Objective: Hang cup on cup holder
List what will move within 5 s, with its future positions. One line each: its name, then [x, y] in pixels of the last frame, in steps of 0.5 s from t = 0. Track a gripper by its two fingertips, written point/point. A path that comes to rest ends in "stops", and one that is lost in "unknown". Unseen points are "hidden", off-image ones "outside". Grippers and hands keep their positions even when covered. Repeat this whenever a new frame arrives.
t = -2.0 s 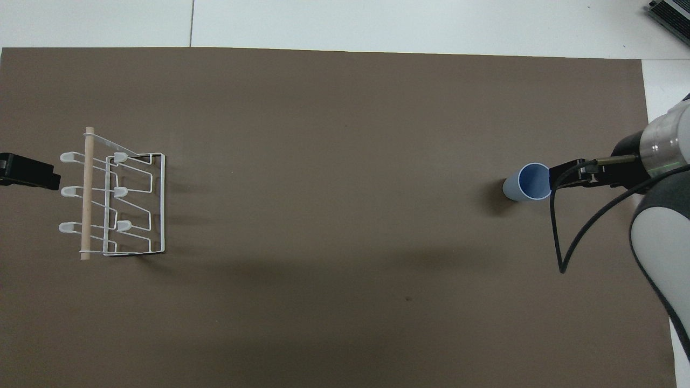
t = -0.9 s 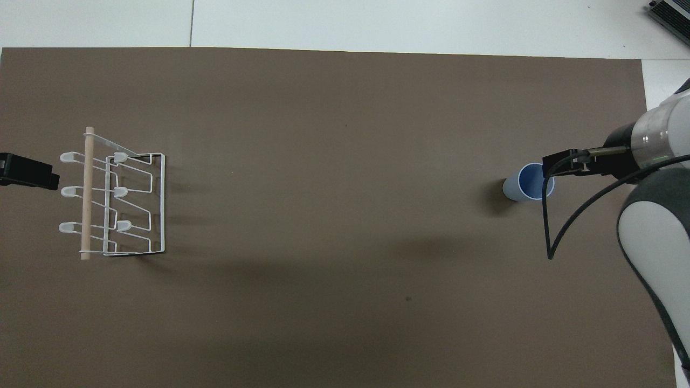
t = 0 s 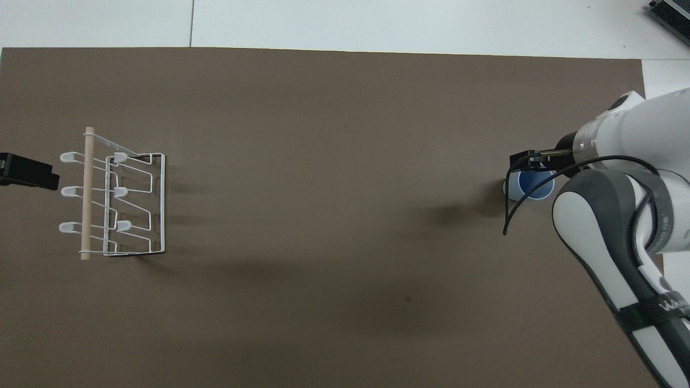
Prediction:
blue cup: [527, 183] [527, 183] [527, 183] [527, 183] [527, 183] [525, 182] [526, 179] [536, 178] [552, 187] [563, 200] [549, 203]
robot's left gripper: [50, 181]/outside [50, 181]/outside [51, 182]/outside [37, 187]/outside [43, 187]/outside [73, 198]/[12, 193] [71, 194]/[9, 189] [72, 191]/[11, 186] stops
robot's right gripper: [555, 166]/[514, 167] [537, 173]/[500, 173] [530, 178]/[496, 178] [525, 182]/[495, 182] [516, 182]/[506, 182] [515, 181]/[513, 181] [517, 179]/[515, 179] [528, 175]/[526, 175] [544, 182]/[541, 182] [557, 199]/[554, 199] [535, 204]/[532, 205]

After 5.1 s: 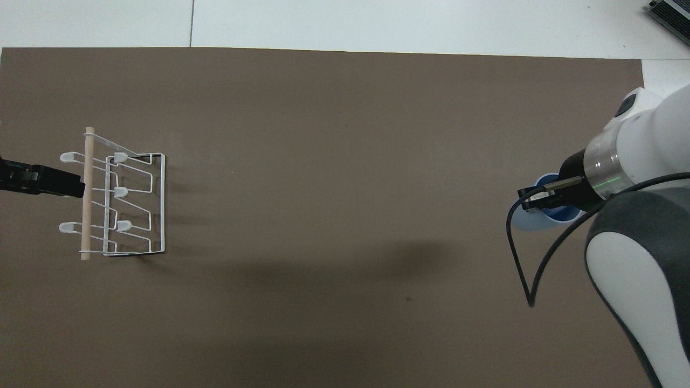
blue cup: [548, 204] [482, 213] [394, 214] [335, 205] [286, 204] [270, 209] [256, 211] [250, 212] [250, 212] [251, 209] [246, 202]
robot's left gripper: [76, 189]/[15, 183] [83, 188]/[25, 176] [119, 194]/[69, 168] [122, 209]/[100, 157] [148, 206]/[136, 147] [197, 205]/[188, 142] [224, 237]/[222, 175] [222, 244]/[221, 182] [245, 238]/[243, 175] [253, 233]/[251, 180] [244, 229]/[241, 177]
robot's right gripper: [530, 204]/[527, 205] [474, 205]/[472, 205] [391, 198]/[388, 196] [339, 179]/[337, 176] [297, 176]/[296, 173] [258, 186]/[257, 182] [257, 187]/[256, 184] [257, 187]/[255, 184] [257, 187]/[256, 184] [259, 186]/[258, 182] [264, 196]/[253, 168]

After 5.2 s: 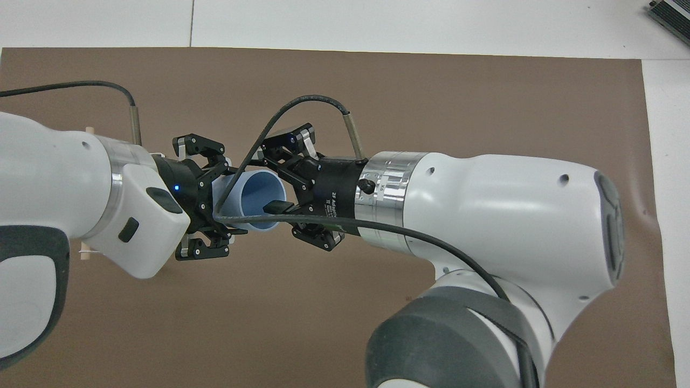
blue cup: [244, 199] [188, 187] [109, 169] [47, 150] [59, 136] [69, 140] [73, 144] hidden hidden hidden [137, 169]
robot's left gripper: [239, 226]/[236, 174] [181, 211]/[179, 161] [86, 193]/[84, 141] [59, 177]/[63, 129] [71, 156]/[78, 113] [74, 164]/[77, 123] [75, 165]/[77, 125] [77, 169]/[79, 121] [70, 169]/[69, 120] [102, 208]/[77, 162] [114, 220]/[64, 191]
robot's right gripper: [269, 204]/[252, 161] [276, 198]/[258, 156] [321, 176]/[291, 150] [372, 171]/[334, 170] [431, 163]/[393, 176] [496, 163]/[454, 176] [548, 168]/[506, 177] [565, 172]/[522, 179] [567, 182]/[524, 188] [567, 190]/[523, 195] [567, 190]/[515, 196]

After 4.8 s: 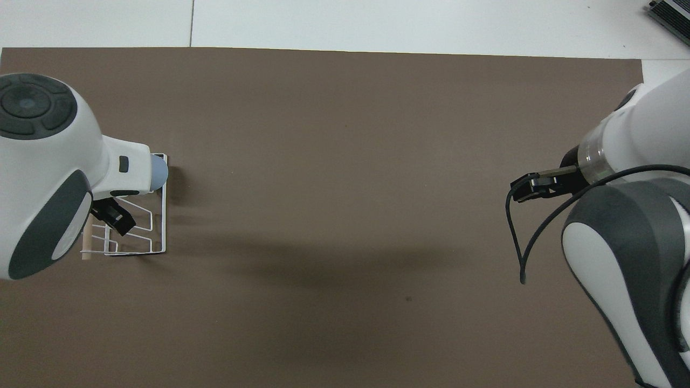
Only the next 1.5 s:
robot's left gripper: [115, 221]/[73, 186] [110, 216]/[53, 201] [61, 191]/outside [39, 176]/outside

